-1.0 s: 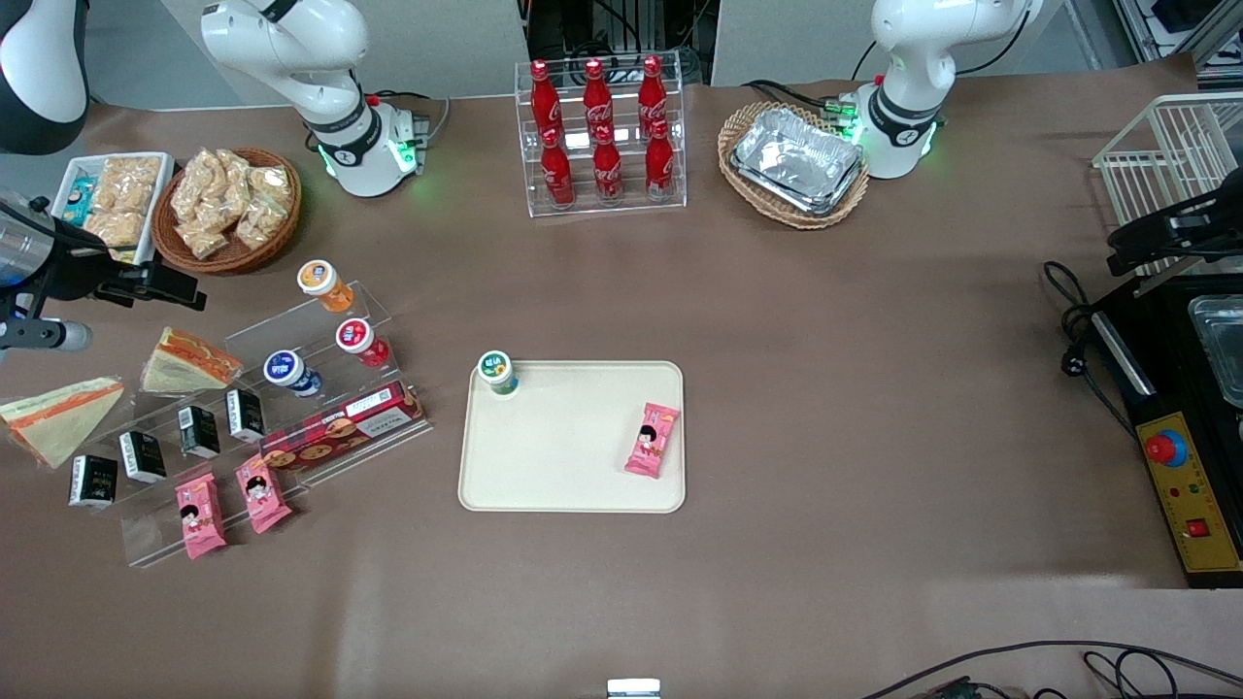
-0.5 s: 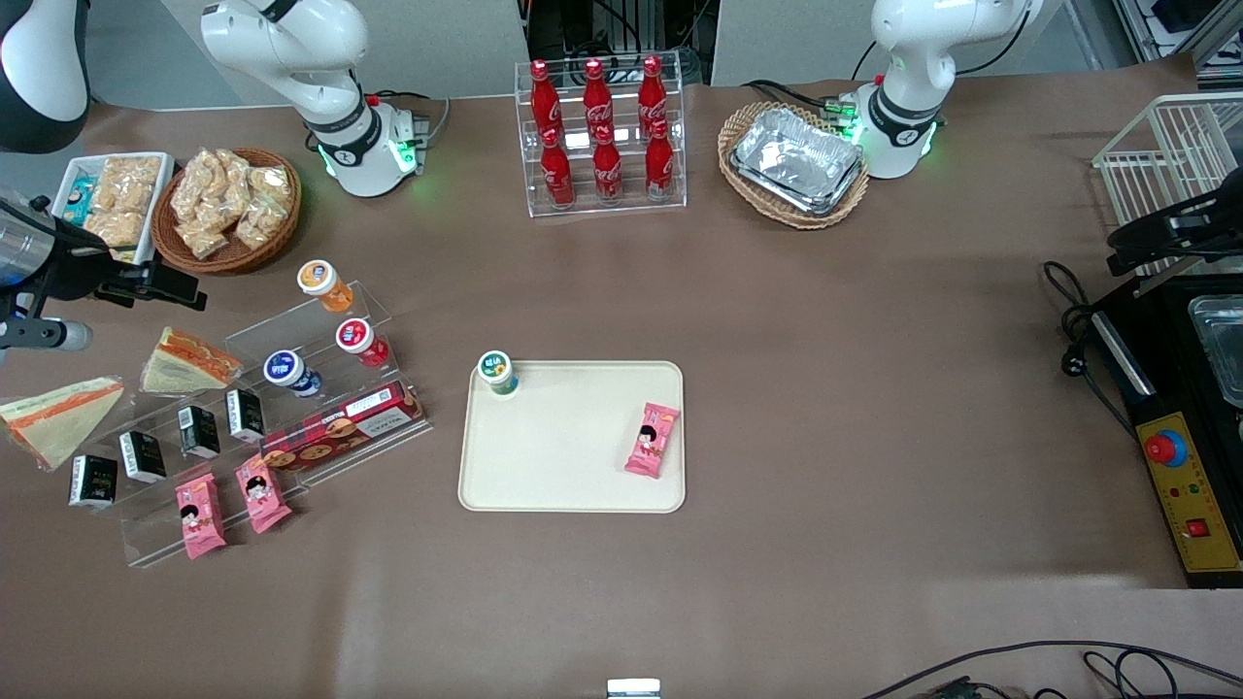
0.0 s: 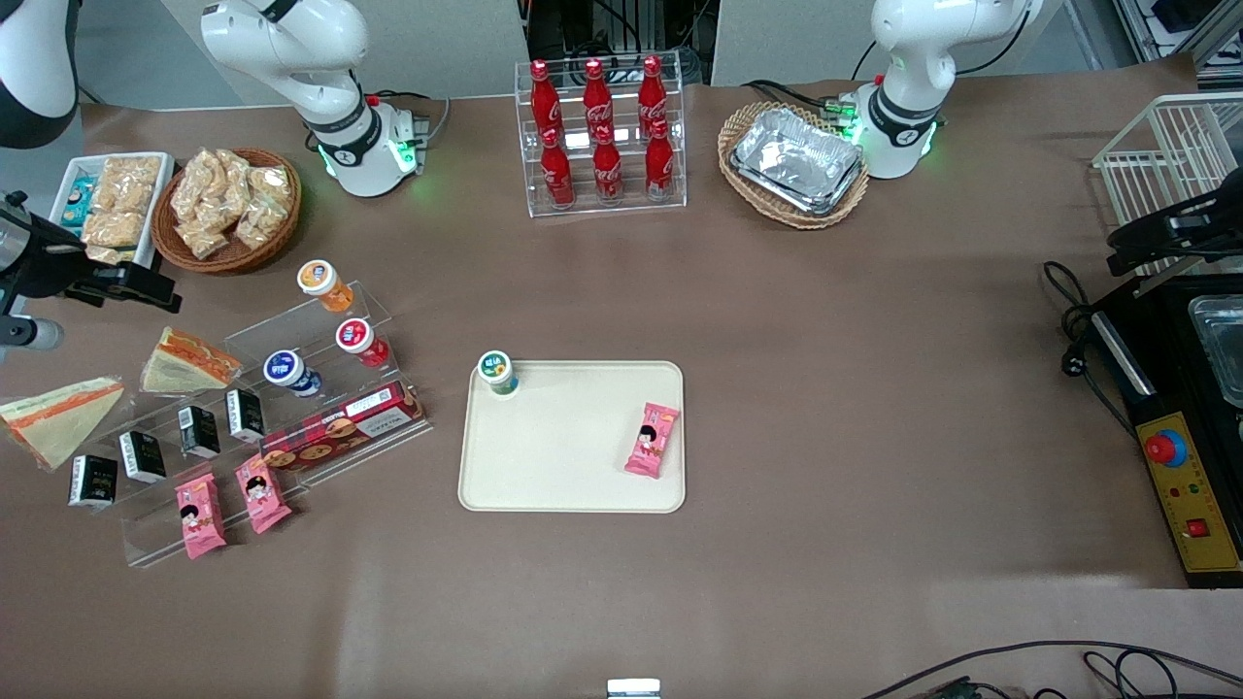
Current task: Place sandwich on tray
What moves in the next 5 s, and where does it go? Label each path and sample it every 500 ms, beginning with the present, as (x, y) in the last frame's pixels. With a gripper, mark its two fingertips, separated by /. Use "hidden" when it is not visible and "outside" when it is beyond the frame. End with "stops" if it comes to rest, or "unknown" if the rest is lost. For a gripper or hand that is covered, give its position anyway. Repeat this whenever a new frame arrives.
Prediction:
wrapped triangular sandwich: (60, 417) (60, 417) (60, 417) (60, 417) (60, 417) (60, 417) (60, 417) (60, 417) (47, 418) (32, 419) (32, 403)
gripper: (110, 301)/(179, 306) (61, 300)/(130, 316) outside/(57, 343) outside/(22, 355) outside/(13, 379) (0, 382)/(45, 410) (7, 402)/(51, 430) (26, 410)/(64, 438) (38, 415)/(68, 437) (30, 425)/(44, 435) outside/(3, 406)

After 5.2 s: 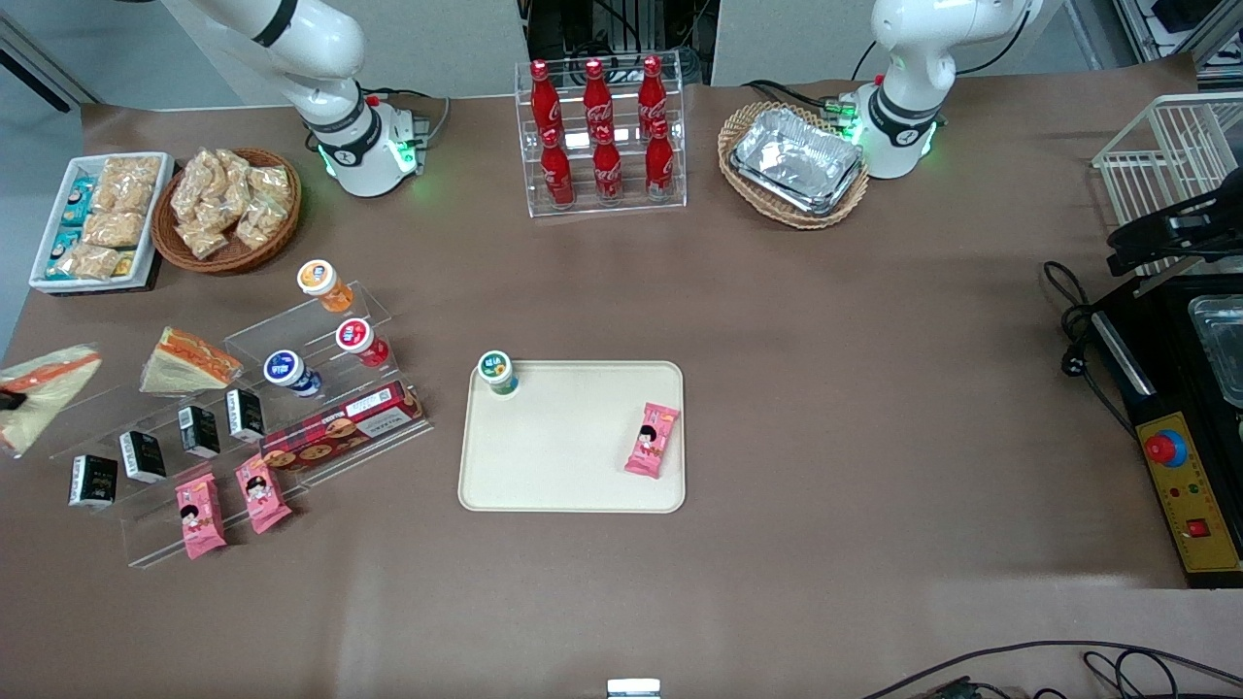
wrapped triangular sandwich: (35, 394) (145, 385) (325, 377) (466, 395) (515, 419) (545, 444) (562, 463) (559, 470) (556, 477) stops
gripper: (15, 396)/(25, 404) (129, 384)/(137, 397) (305, 368)/(310, 382) (443, 398)/(444, 411) (487, 419)/(488, 432) (527, 446)/(527, 458) (549, 459)/(548, 469) (546, 469)/(545, 480) (545, 463)/(540, 502) (541, 456)/(535, 511) (460, 427)/(474, 485)

